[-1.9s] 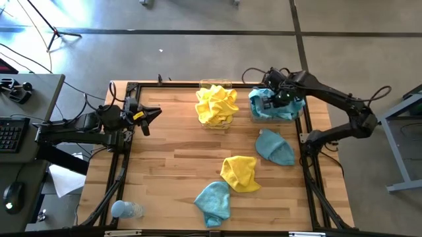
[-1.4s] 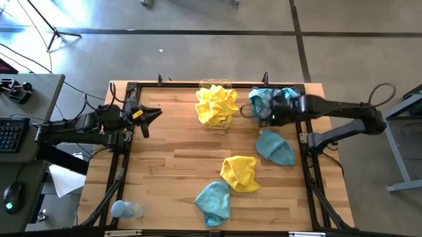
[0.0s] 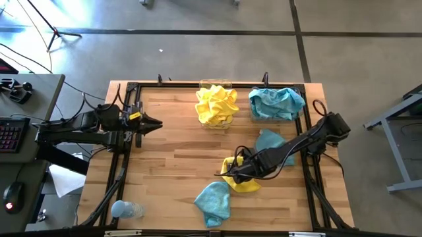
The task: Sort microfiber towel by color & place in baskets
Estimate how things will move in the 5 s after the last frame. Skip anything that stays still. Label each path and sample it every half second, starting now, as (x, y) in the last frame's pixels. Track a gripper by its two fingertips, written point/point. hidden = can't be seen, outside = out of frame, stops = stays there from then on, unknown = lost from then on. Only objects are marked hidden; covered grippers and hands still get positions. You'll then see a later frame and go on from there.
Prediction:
yellow microfiber towel: (240, 174) (240, 174) (237, 168) (222, 125) (219, 111) (217, 109) stops
robot's left gripper: (163, 123)/(163, 125) (163, 125)/(163, 127) (163, 126)/(163, 128) (163, 126)/(163, 128) (162, 121)/(163, 123) (162, 117)/(162, 119) stops
robot's right gripper: (234, 171)/(245, 171) (234, 175)/(247, 175) (235, 168)/(237, 168) (216, 127)/(217, 127) (222, 104)/(222, 104) (221, 117)/(221, 116) (219, 120)/(222, 117) (218, 114)/(225, 109) (216, 114)/(224, 109) (215, 117)/(222, 113) (215, 107)/(221, 100)

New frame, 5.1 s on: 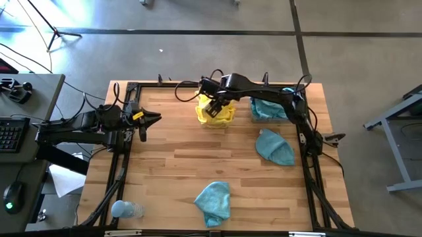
robot's right gripper: (216, 105)/(222, 99) (214, 105)/(218, 101) (215, 106)/(219, 103) (215, 101)/(220, 97) (225, 122)/(227, 121) (244, 149)/(244, 148) (273, 140)/(273, 140) (277, 148)/(285, 145) (271, 144)/(282, 136) (270, 152)/(282, 145) (271, 151)/(275, 148)

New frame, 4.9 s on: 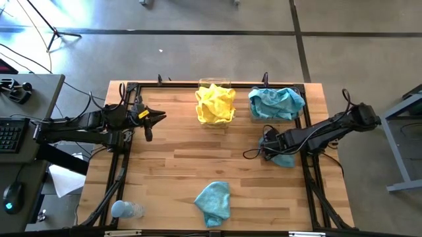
blue microfiber towel: (276, 149) (264, 144) (261, 87) (264, 88) (266, 101) stops
robot's left gripper: (166, 113)/(166, 115) (166, 113)/(166, 115) (162, 105)/(163, 107) (156, 95)/(158, 97) (150, 88)/(152, 90) (149, 86)/(150, 88) (146, 83)/(148, 85) stops
robot's right gripper: (271, 151)/(277, 147) (261, 145)/(262, 144) (262, 89)/(262, 89) (263, 89)/(264, 89) (263, 105)/(263, 105) (263, 105)/(264, 105) (263, 104)/(264, 104) (259, 107)/(264, 106) (259, 99)/(268, 99) (269, 104)/(278, 104) (264, 103)/(273, 102)

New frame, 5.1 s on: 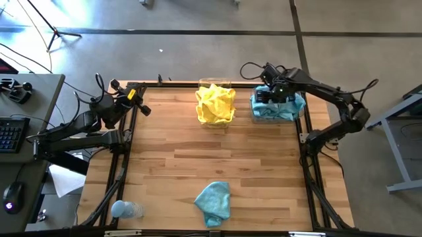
robot's left gripper: (146, 83)/(148, 85) (146, 83)/(148, 85) (146, 83)/(148, 85) (146, 83)/(148, 85) (146, 83)/(148, 85) (148, 85)/(150, 87) (153, 94)/(154, 96) (160, 113)/(160, 116) (159, 124)/(159, 125) (163, 128)/(163, 128) (167, 131)/(167, 131)
robot's right gripper: (264, 103)/(272, 103) (265, 92)/(271, 92) (263, 107)/(263, 107) (263, 104)/(263, 103) (267, 96)/(268, 96) (260, 107)/(261, 106) (249, 135)/(249, 135) (230, 157)/(230, 157) (221, 162)/(221, 162) (222, 166)/(222, 166) (224, 168)/(224, 168)

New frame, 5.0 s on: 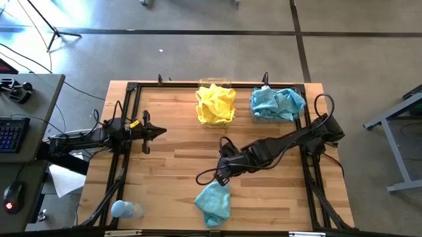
blue microfiber towel: (214, 203) (214, 203) (214, 204) (213, 208) (213, 213) (222, 199) (250, 137) (270, 117) (288, 108) (294, 105) (293, 106)
robot's right gripper: (224, 168)/(224, 168) (222, 174)/(222, 174) (219, 182)/(230, 181) (208, 201)/(222, 202) (211, 205)/(224, 206) (222, 189)/(223, 189) (252, 132)/(252, 132) (292, 106)/(292, 106) (294, 97)/(294, 97) (290, 100)/(290, 100) (285, 111)/(285, 110)

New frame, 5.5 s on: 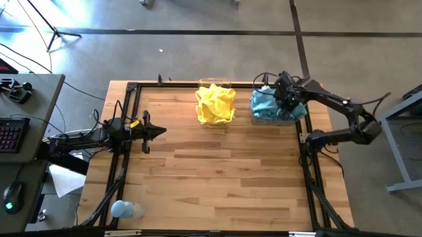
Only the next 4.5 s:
robot's right gripper: (285, 108)/(286, 106) (284, 98)/(290, 92) (296, 103)/(298, 102) (286, 105)/(287, 105) (280, 110)/(280, 110) (286, 104)/(286, 104) (267, 96)/(267, 96) (268, 107)/(268, 107) (274, 98)/(274, 98) (272, 104)/(272, 104)

